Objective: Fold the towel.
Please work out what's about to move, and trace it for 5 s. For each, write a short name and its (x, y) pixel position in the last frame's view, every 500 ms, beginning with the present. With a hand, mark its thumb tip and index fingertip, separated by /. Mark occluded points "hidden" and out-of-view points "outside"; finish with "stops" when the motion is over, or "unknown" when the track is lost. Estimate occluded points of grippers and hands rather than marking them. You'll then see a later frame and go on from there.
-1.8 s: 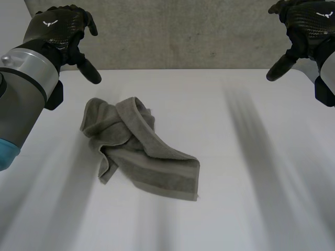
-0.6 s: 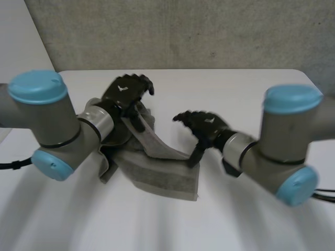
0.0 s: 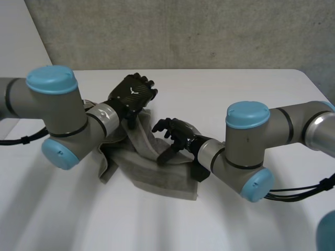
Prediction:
grey towel: (140, 147) (142, 150) (161, 121) (181, 92) (185, 133) (186, 133) (186, 134) (191, 115) (188, 119) (175, 166) (175, 165)
left hand: (132, 127)/(152, 98) (116, 128)/(136, 106) (116, 126)/(131, 107) (116, 124)/(127, 107) (116, 156)/(126, 136) (119, 147)/(128, 124) (123, 145)/(131, 124) (110, 112)/(116, 98) (91, 94)/(97, 78) (99, 152)/(105, 136) (96, 154)/(103, 138)
right hand: (160, 162)/(153, 131) (176, 173)/(171, 148) (198, 154)/(188, 132) (221, 135)/(206, 116) (230, 157)/(219, 141) (238, 153)/(228, 138) (243, 152)/(234, 137) (254, 118)/(244, 103) (258, 102)/(247, 87) (245, 165)/(231, 148) (252, 163)/(238, 145)

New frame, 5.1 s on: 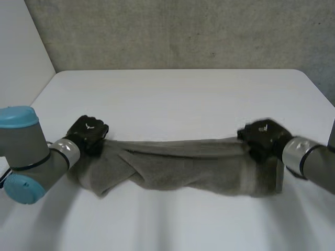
grey towel: (175, 165) (166, 83) (167, 94) (171, 124) (173, 124) (175, 124) (176, 128) (177, 134) (176, 136) (176, 137) (184, 138)
left hand: (96, 153)/(103, 139) (79, 91)/(85, 78) (83, 119)/(91, 103) (88, 152)/(98, 135) (85, 148)/(95, 133) (82, 145)/(91, 131) (82, 132)/(89, 119) (82, 113)/(87, 100) (86, 119)/(92, 98) (90, 126)/(97, 96) (90, 128)/(97, 93)
right hand: (253, 155)/(240, 138) (245, 87)/(234, 69) (245, 115)/(234, 98) (250, 151)/(239, 136) (255, 150)/(245, 136) (260, 149)/(250, 136) (268, 137)/(258, 125) (278, 118)/(266, 107) (278, 140)/(263, 124) (277, 162)/(260, 142) (257, 139)/(240, 118)

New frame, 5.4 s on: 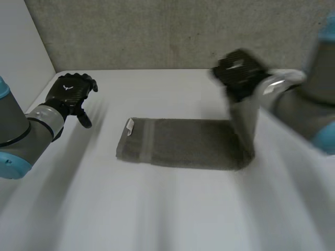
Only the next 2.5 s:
grey towel: (195, 137) (173, 143) (173, 143) (180, 146) (187, 150) (194, 154)
left hand: (89, 126)/(96, 90) (92, 134)/(99, 99) (94, 138)/(102, 104) (117, 136)/(125, 101) (140, 134)/(149, 98) (163, 132)/(172, 95)
right hand: (230, 95)/(216, 76) (198, 146)/(180, 123) (233, 168)/(216, 149) (232, 164)/(214, 135) (230, 160)/(212, 122) (228, 156)/(209, 108)

